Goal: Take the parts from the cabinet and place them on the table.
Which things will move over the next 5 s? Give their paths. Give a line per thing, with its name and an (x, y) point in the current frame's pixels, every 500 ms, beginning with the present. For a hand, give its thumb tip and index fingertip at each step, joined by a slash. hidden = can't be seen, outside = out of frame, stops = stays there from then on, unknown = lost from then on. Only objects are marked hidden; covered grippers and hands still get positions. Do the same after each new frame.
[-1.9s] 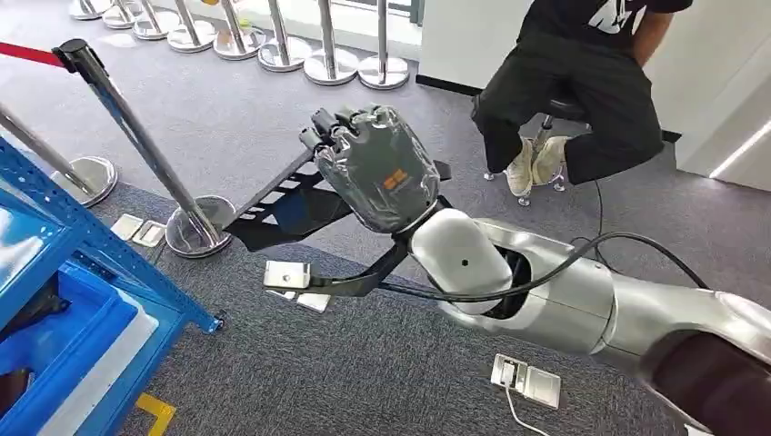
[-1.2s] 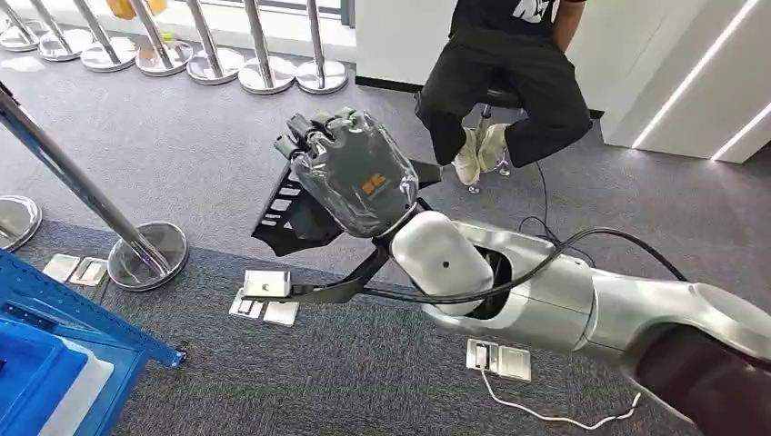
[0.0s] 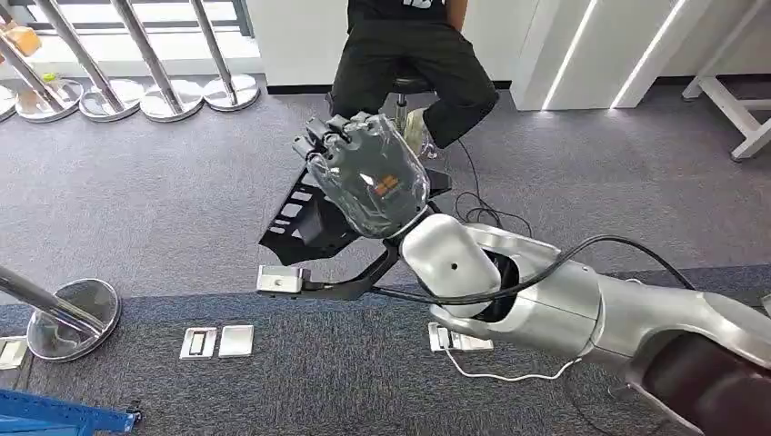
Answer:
black perforated plastic part: (345, 200) (339, 191) (348, 196) (347, 173) (358, 159) (363, 136) (370, 140) (371, 131) (375, 135) (383, 131) (383, 131)
right robot hand: (335, 179)/(306, 158) (318, 175)/(287, 157) (334, 176)/(305, 155) (323, 150)/(293, 128) (346, 124)/(319, 99) (337, 106)/(310, 82) (357, 105)/(330, 79) (349, 100)/(320, 73) (364, 98)/(336, 71) (361, 95)/(333, 70) (376, 88)/(349, 61)

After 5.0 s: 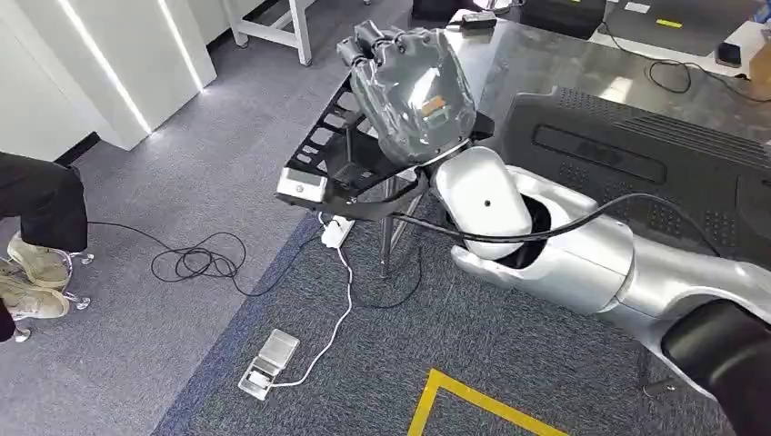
black perforated plastic part: (383, 131) (397, 110) (412, 79) (431, 65) (435, 63) (439, 60) (440, 60) (438, 62) (437, 64) (432, 51) (447, 26)
right robot hand: (376, 88)/(349, 61) (391, 62)/(367, 36) (411, 22)/(387, 4) (439, 2)/(415, 0) (439, 1)/(414, 0) (440, 0)/(414, 0) (436, 0)/(410, 0) (431, 0)/(405, 0) (425, 0)/(400, 0) (444, 0)/(421, 0) (458, 0)/(435, 0)

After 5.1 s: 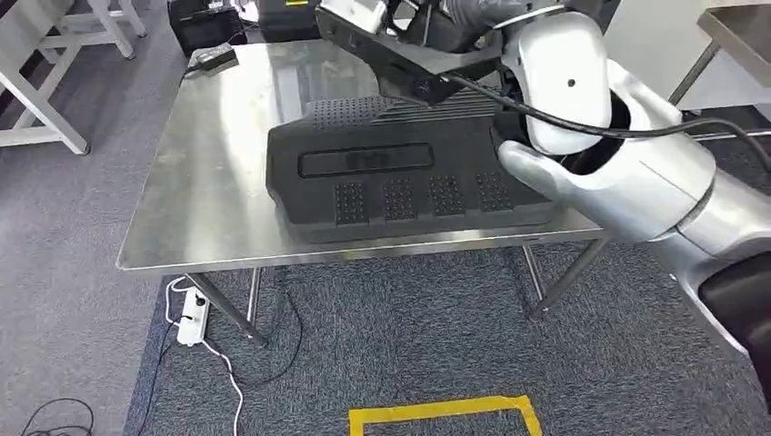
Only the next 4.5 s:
black perforated plastic part: (451, 20) (413, 35) (442, 37) (445, 43) (466, 46) (476, 47) (471, 52) (455, 61) (450, 66) (453, 67)
right robot hand: (459, 0)/(436, 0) (463, 0)/(441, 0) (474, 0)/(452, 0) (476, 0)/(454, 0) (492, 0)/(470, 0) (491, 0)/(470, 0) (477, 0)/(456, 0) (448, 0)/(427, 0) (432, 1)/(411, 0) (434, 2)/(413, 0)

